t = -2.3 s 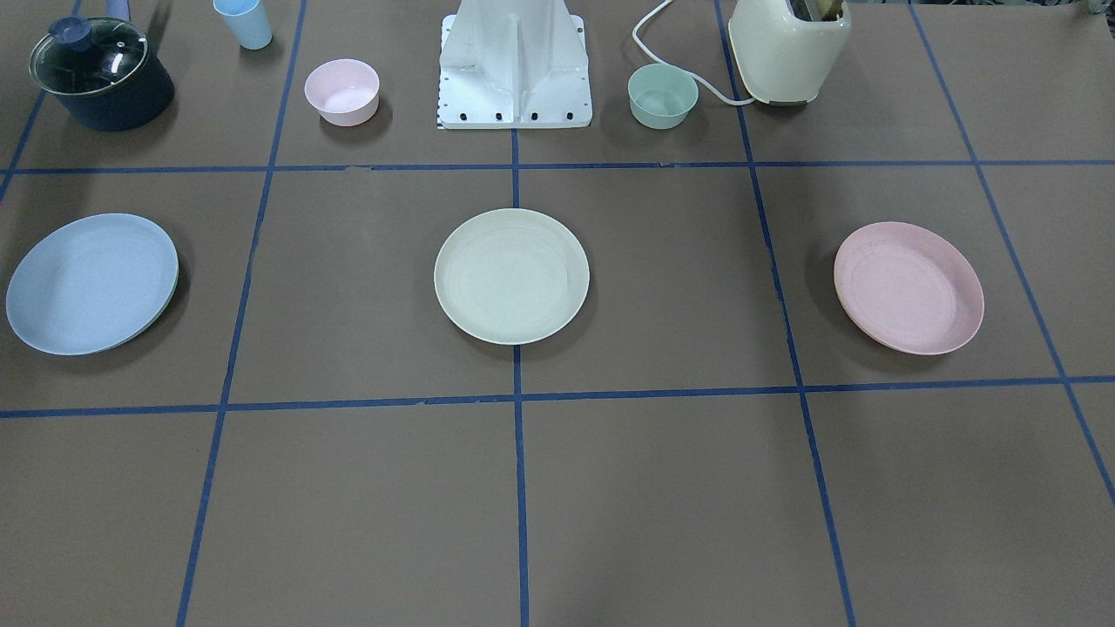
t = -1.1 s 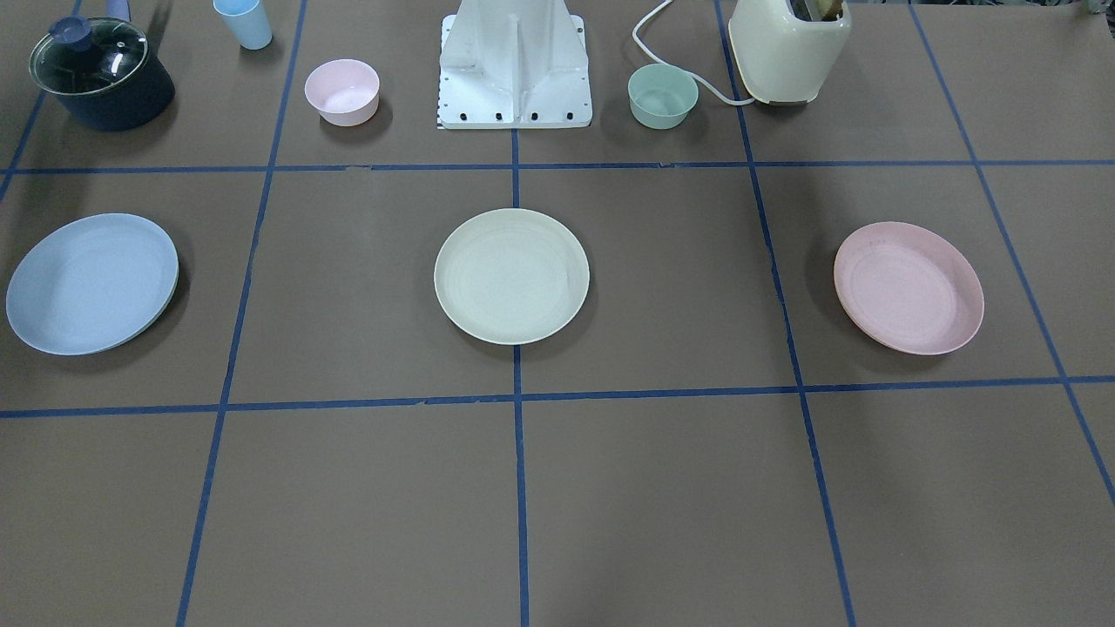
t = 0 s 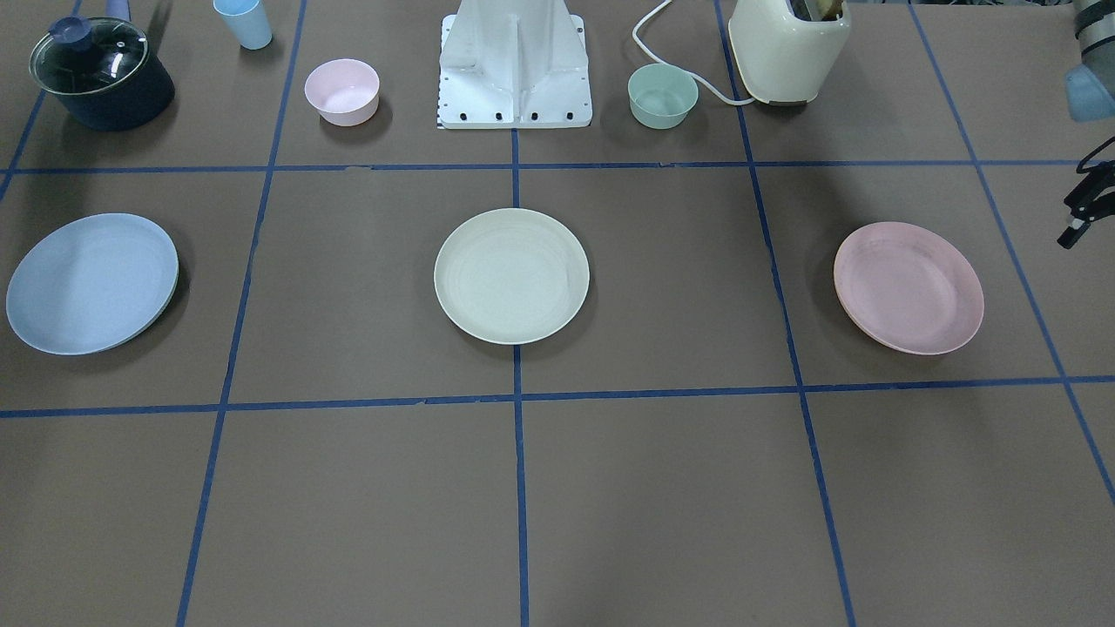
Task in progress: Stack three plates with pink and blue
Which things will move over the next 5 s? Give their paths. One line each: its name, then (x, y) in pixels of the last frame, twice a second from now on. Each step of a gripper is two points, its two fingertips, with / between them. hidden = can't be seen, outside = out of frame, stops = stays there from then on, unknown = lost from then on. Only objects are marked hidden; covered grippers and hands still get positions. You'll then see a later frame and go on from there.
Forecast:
pink plate: (908, 287) (908, 287) (908, 287) (907, 287) (886, 281) (825, 279) (734, 287) (583, 262) (515, 259) (509, 272) (509, 272)
robot's left gripper: outside/(1064, 249) (1058, 278)/(1002, 268) (1021, 291)/(970, 286) (987, 299)/(967, 297) (963, 293)/(960, 293) (907, 294)/(905, 293) (741, 292)/(739, 291) (613, 257)/(610, 257) (592, 264)/(590, 264) (597, 257)/(570, 253) (663, 266)/(603, 246)

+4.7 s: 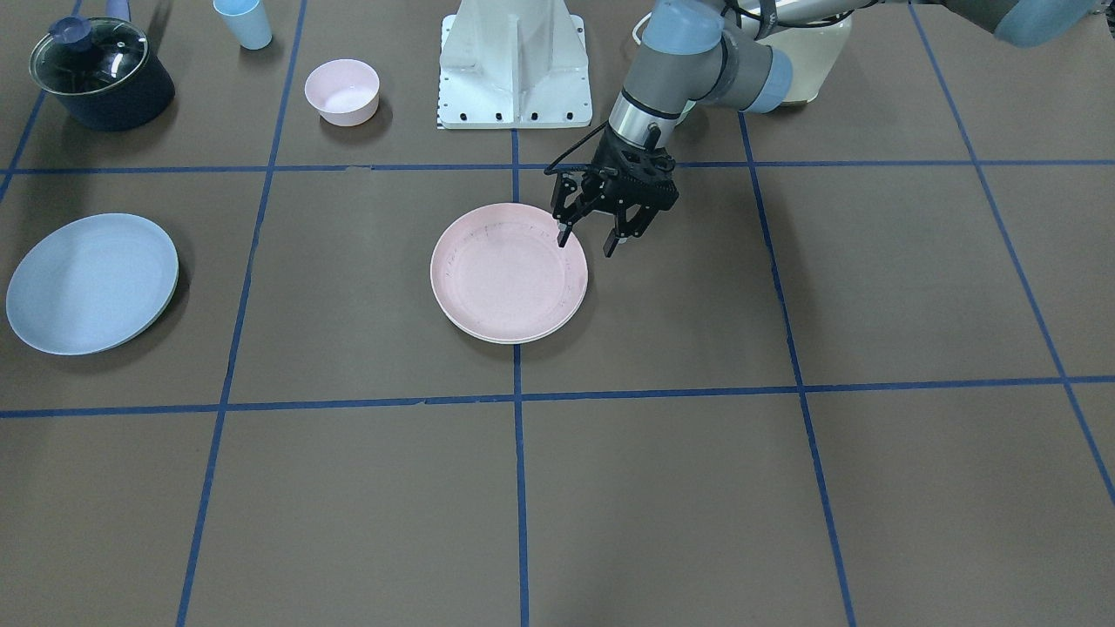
blue plate: (92, 284) (92, 284) (92, 284) (92, 284) (92, 284) (159, 295) (249, 311) (352, 300) (471, 262) (500, 258) (504, 263)
robot's left gripper: (607, 254)/(568, 245) (695, 274)/(633, 251) (728, 278)/(664, 254) (729, 278)/(665, 253) (728, 277)/(664, 253) (726, 277)/(663, 253) (725, 276)/(661, 252) (724, 276)/(661, 253) (724, 277)/(661, 254) (724, 277)/(661, 254) (735, 280)/(671, 258)
robot's right gripper: outside outside (23, 273)/outside (42, 276)/(2, 281) (43, 279)/(27, 281) (62, 281)/(59, 282) (135, 321)/(132, 322) (309, 287)/(306, 288) (413, 247)/(410, 248) (449, 249)/(430, 252) (422, 276)/(359, 278)

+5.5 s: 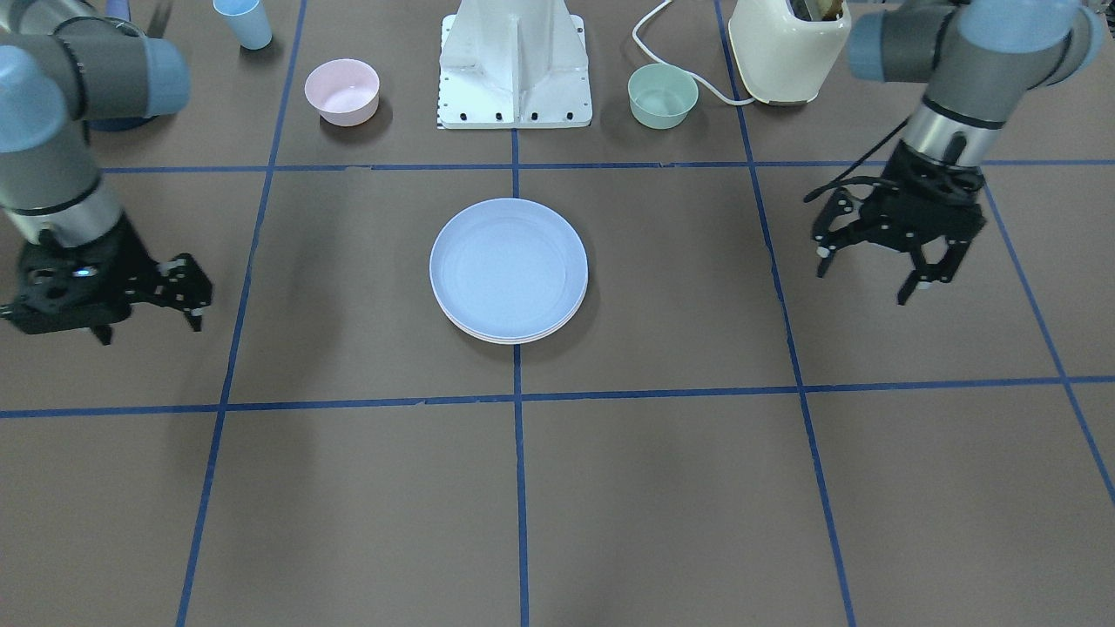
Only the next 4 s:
robot's left gripper: (893, 300)/(821, 275) (1105, 275)/(1029, 256) outside outside outside outside outside stops
robot's right gripper: (210, 312)/(130, 324) outside outside outside outside outside outside outside outside

